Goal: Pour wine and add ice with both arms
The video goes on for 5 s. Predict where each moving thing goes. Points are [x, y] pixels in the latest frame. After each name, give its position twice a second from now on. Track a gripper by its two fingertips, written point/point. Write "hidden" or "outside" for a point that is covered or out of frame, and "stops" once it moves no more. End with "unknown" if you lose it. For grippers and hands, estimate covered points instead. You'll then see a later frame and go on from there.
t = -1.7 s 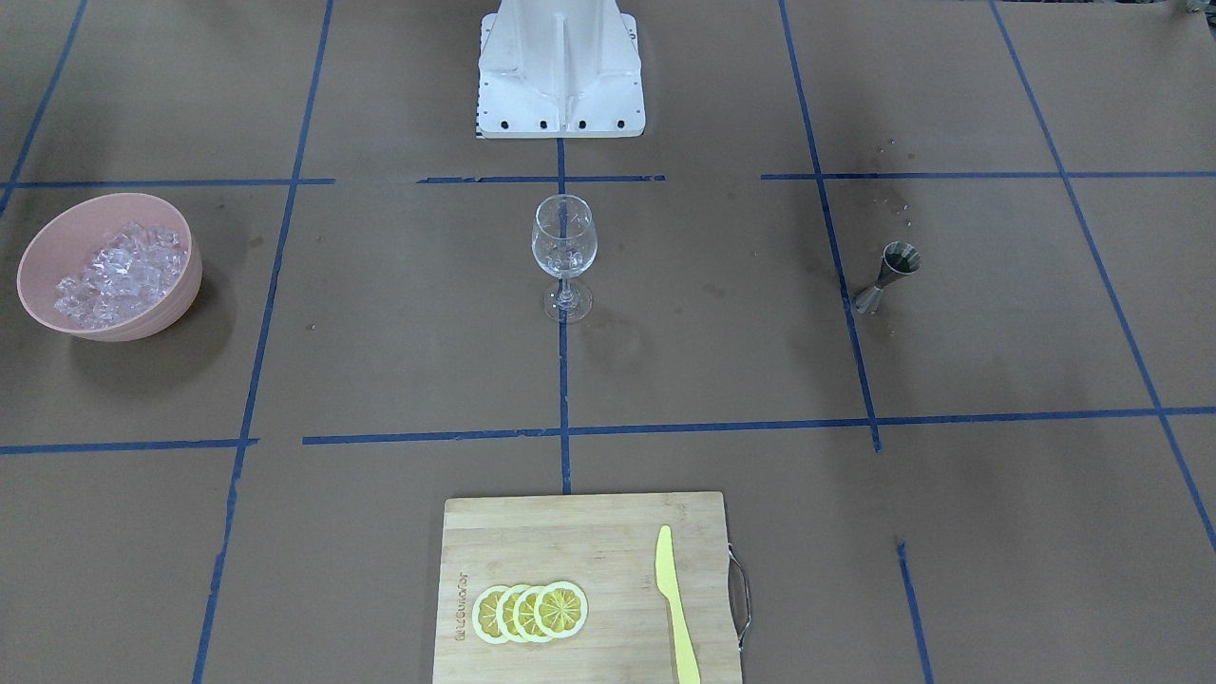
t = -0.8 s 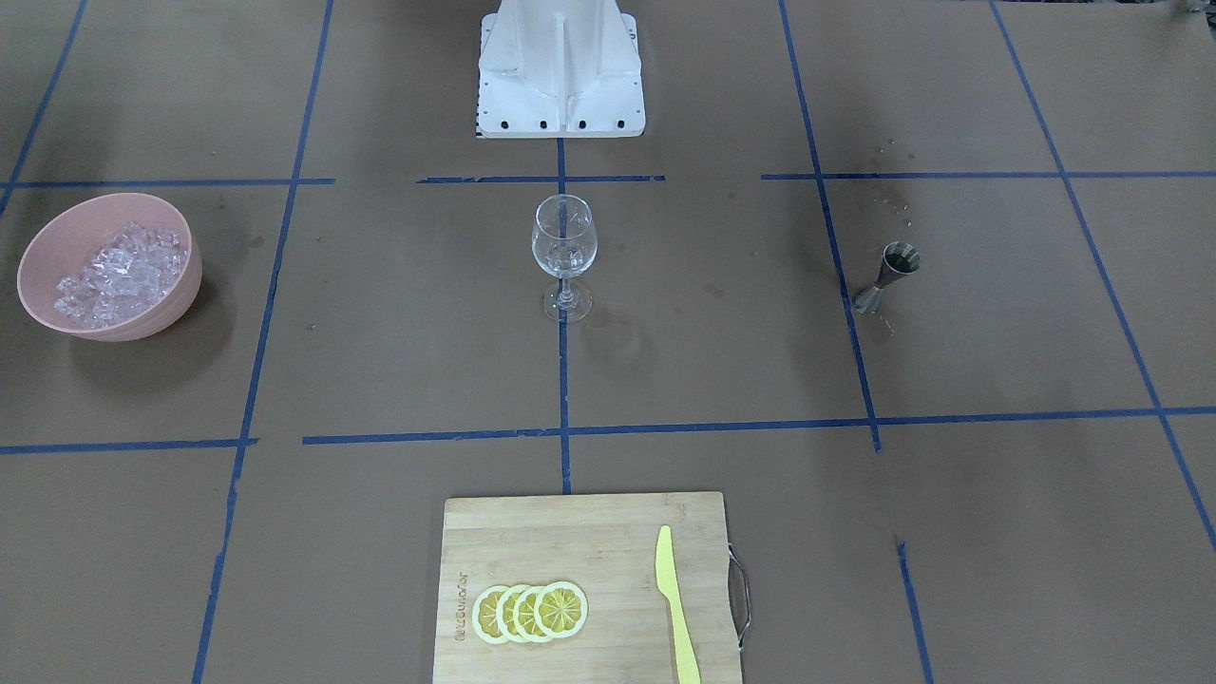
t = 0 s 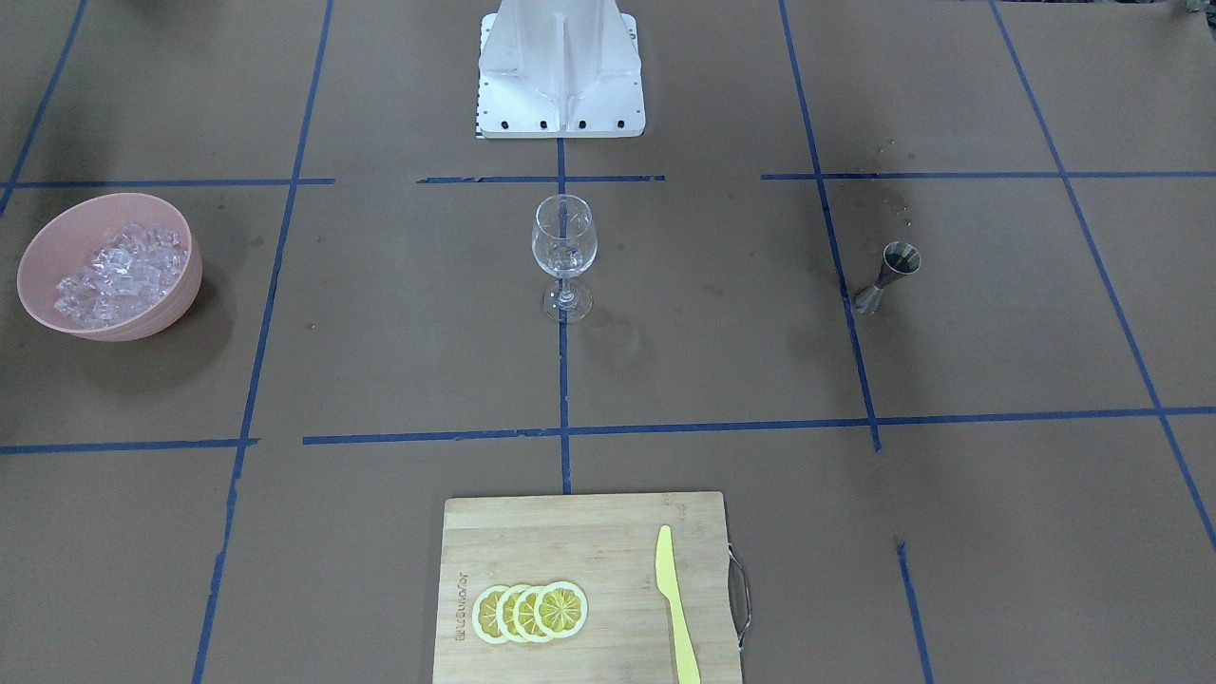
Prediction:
robot's left gripper: outside outside/[1209, 199] [1132, 271]/[1045, 235] [1040, 265]/[958, 241] [985, 261]/[911, 246] [957, 269]/[888, 259] [929, 279]/[864, 272] [916, 287]/[854, 281] [895, 295]/[866, 292] stops

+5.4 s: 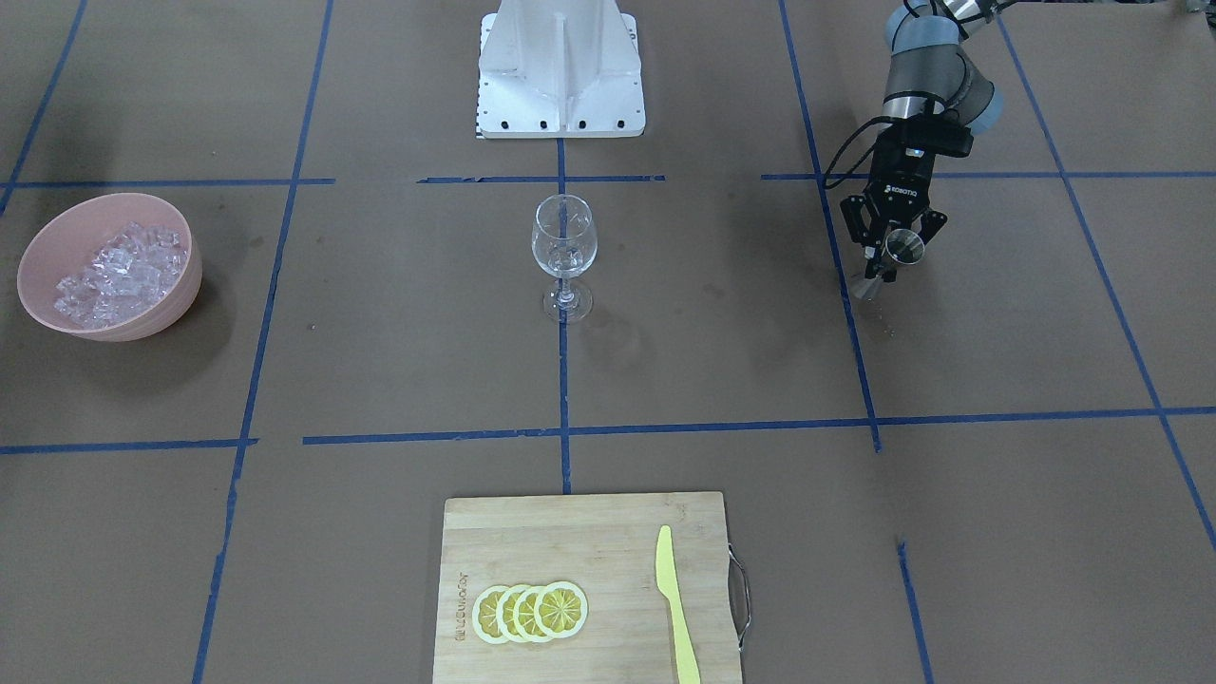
steel jigger: [889, 262] [827, 254] [765, 246] [709, 239] [658, 235] [642, 233] [634, 232] [633, 229] [634, 227] stops
robot's left gripper: [886, 281]/[871, 278] [830, 264]/[814, 259] [775, 262]/[758, 258] [707, 264]/[691, 261] [666, 258]/[651, 256] [649, 253]/[636, 252] [643, 250]/[634, 250] [627, 241]/[620, 243] [626, 240]/[621, 244] [642, 237]/[639, 243] [648, 230]/[645, 237]

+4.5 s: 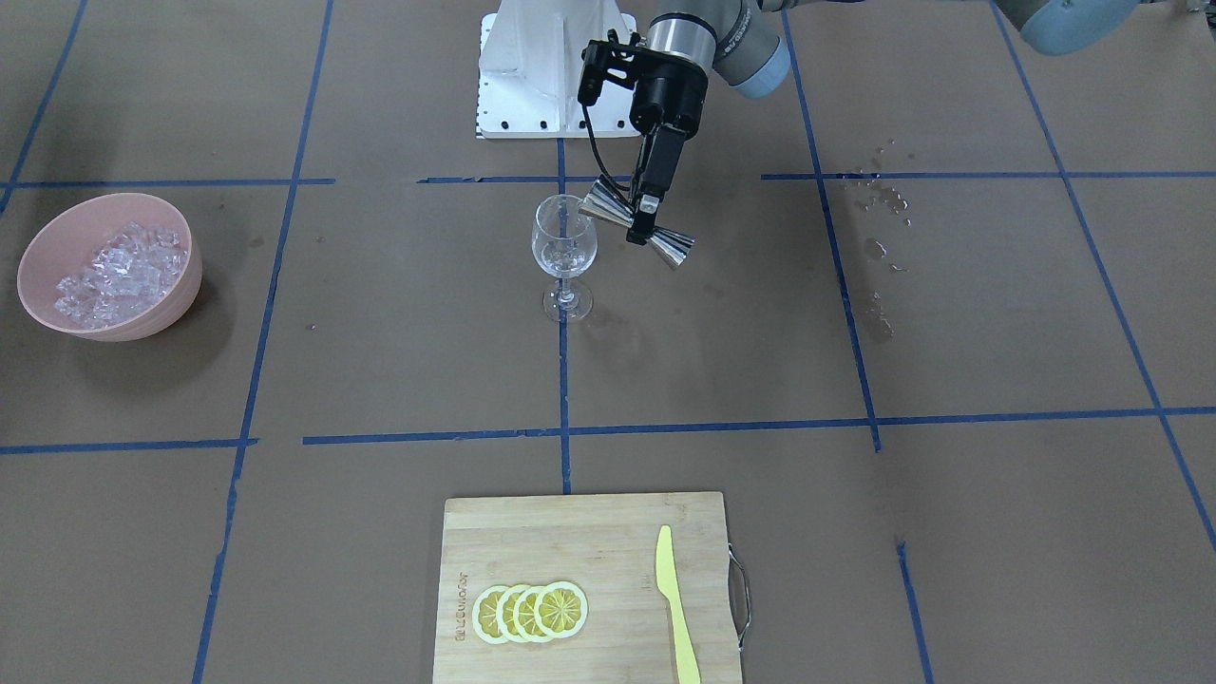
steel jigger: [635, 224] [635, 218] [636, 212] [642, 211] [668, 233] [695, 254] [799, 264] [906, 275] [927, 277] [916, 277] [904, 277]
robot's left gripper: [642, 238]/[638, 243] [648, 230]/[645, 237] [646, 227]/[642, 234] [639, 222]/[633, 228] [621, 242]/[611, 241] [697, 277]/[683, 271] [807, 271]/[792, 264] [916, 295]/[900, 291] [940, 311]/[924, 309] [921, 311]/[906, 309] [905, 301]/[891, 299]

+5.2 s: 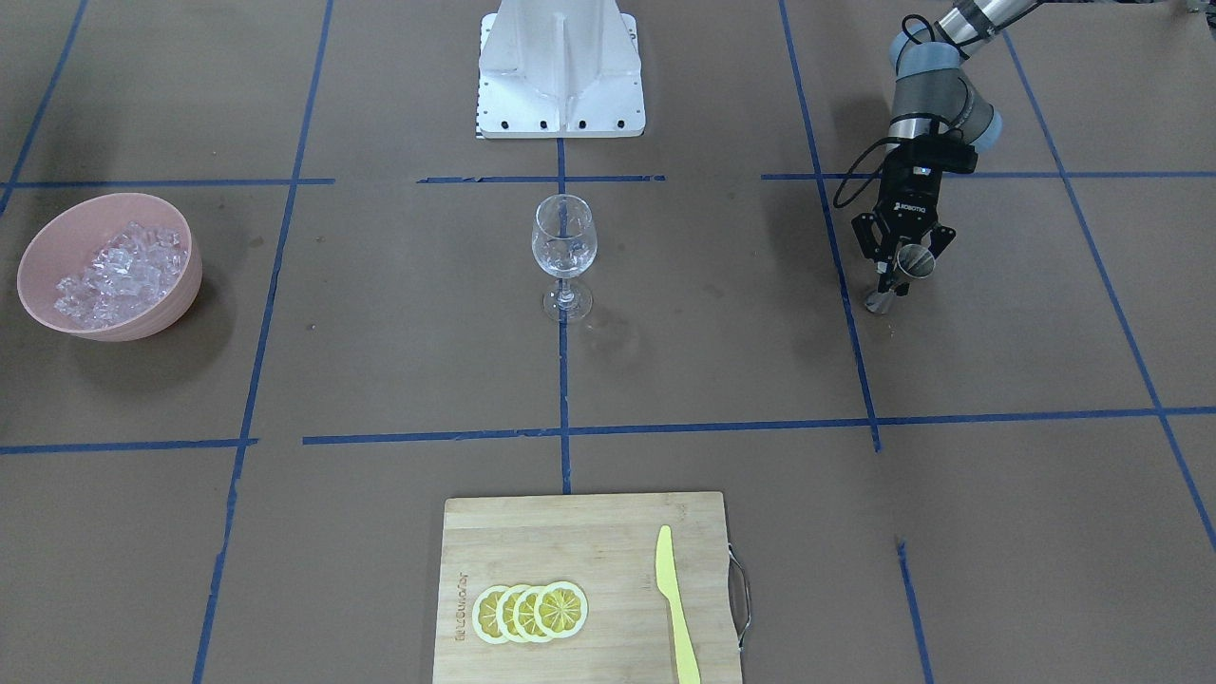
robot's left gripper: [899, 295]/[884, 292] [888, 288]/[873, 285] [884, 287]/[870, 285] [886, 287]/[867, 284] [902, 284]/[860, 277] [941, 266]/[876, 256] [947, 250]/[878, 235] [983, 293]/[907, 273] [1119, 372]/[1025, 353] outside/[1169, 368] outside/[1214, 309]

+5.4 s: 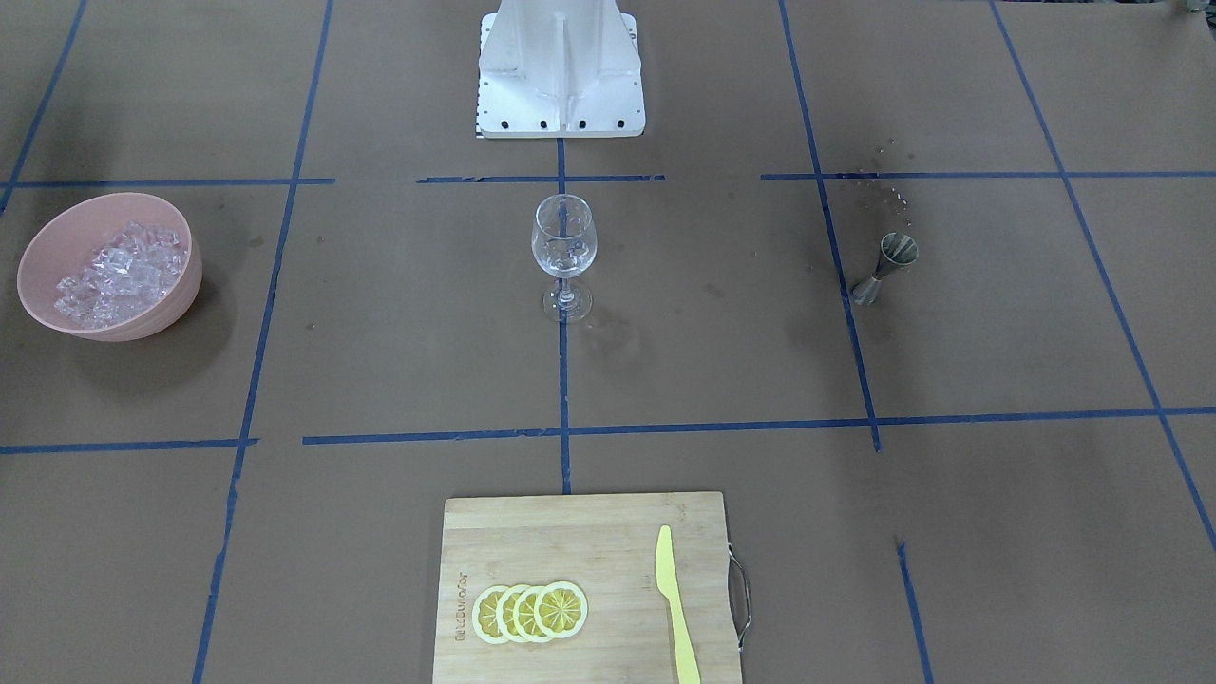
clear ice cube: [114, 260] [114, 260] [114, 260] [114, 260] [114, 260] [114, 260] [114, 259] [129, 252] [192, 240] [301, 230] [411, 220]
robot's right gripper: outside outside [72, 248]/[3, 247] [108, 264]/[54, 259] [137, 269]/[89, 266] [144, 269]/[101, 267] [130, 268]/[111, 267] [136, 258]/[119, 258] [195, 248]/[178, 251] [305, 236]/[286, 240] [448, 189]/[428, 192]

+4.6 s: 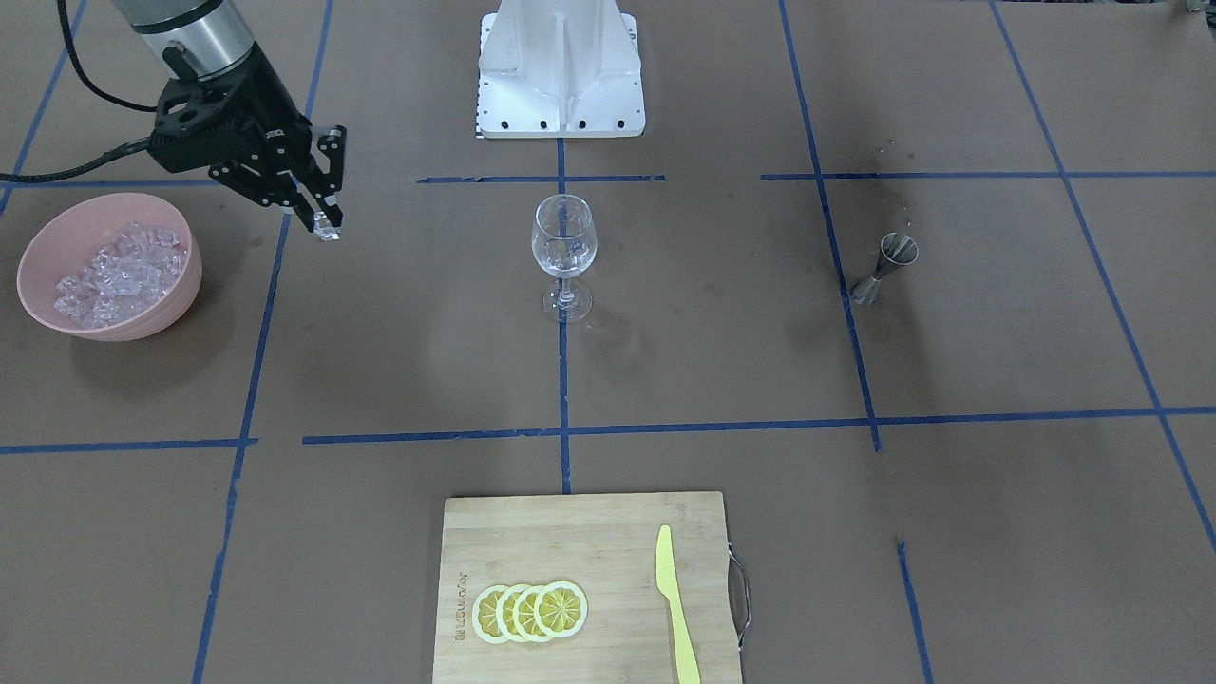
clear ice cube: [325, 228] [435, 218] [546, 208] [570, 218] [568, 235] [565, 251] stops
robot's right gripper: [336, 228]/[317, 231] [476, 187]/[456, 190] [579, 209]/[559, 211] [588, 224]/[567, 225] [581, 222]/[560, 222] [603, 200]/[519, 204] [457, 241]/[366, 253] [139, 304]/[39, 330] outside outside outside

